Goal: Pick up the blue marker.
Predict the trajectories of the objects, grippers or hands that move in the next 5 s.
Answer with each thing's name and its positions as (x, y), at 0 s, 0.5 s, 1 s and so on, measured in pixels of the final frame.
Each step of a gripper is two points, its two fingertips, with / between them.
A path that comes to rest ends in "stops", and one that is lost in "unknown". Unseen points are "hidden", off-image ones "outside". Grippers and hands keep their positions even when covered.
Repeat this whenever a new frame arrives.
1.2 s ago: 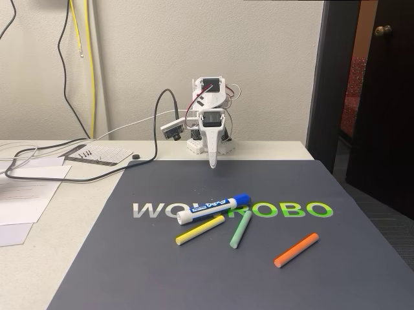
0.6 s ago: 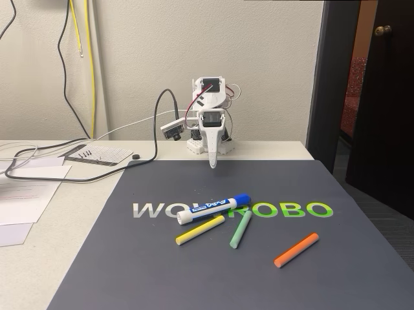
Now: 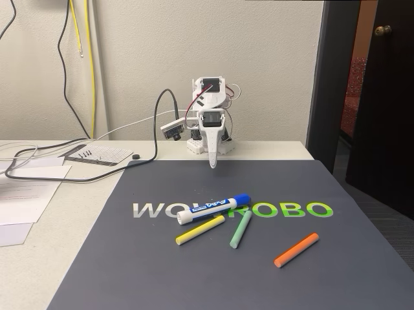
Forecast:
gripper: (213, 167)/(213, 167) (213, 167)/(213, 167) (212, 167)/(212, 167) (211, 149)/(211, 149) (213, 151)/(213, 151) (211, 180)/(211, 180) (210, 196)/(210, 196) (210, 201)/(212, 203) (210, 204)/(216, 209) (211, 210)/(217, 216) (212, 209)/(215, 212)

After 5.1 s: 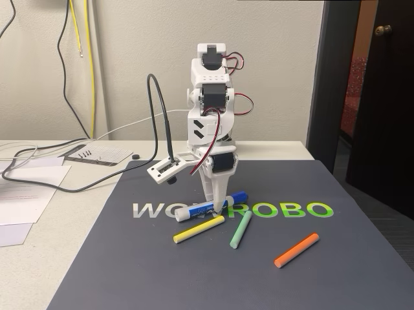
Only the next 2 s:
blue marker: (212, 207) (216, 194) (221, 133) (224, 88) (225, 85)
gripper: (212, 209)/(215, 212) (217, 203)/(219, 205) (223, 131)/(224, 129) (224, 82)/(225, 78) (226, 93)/(227, 89)

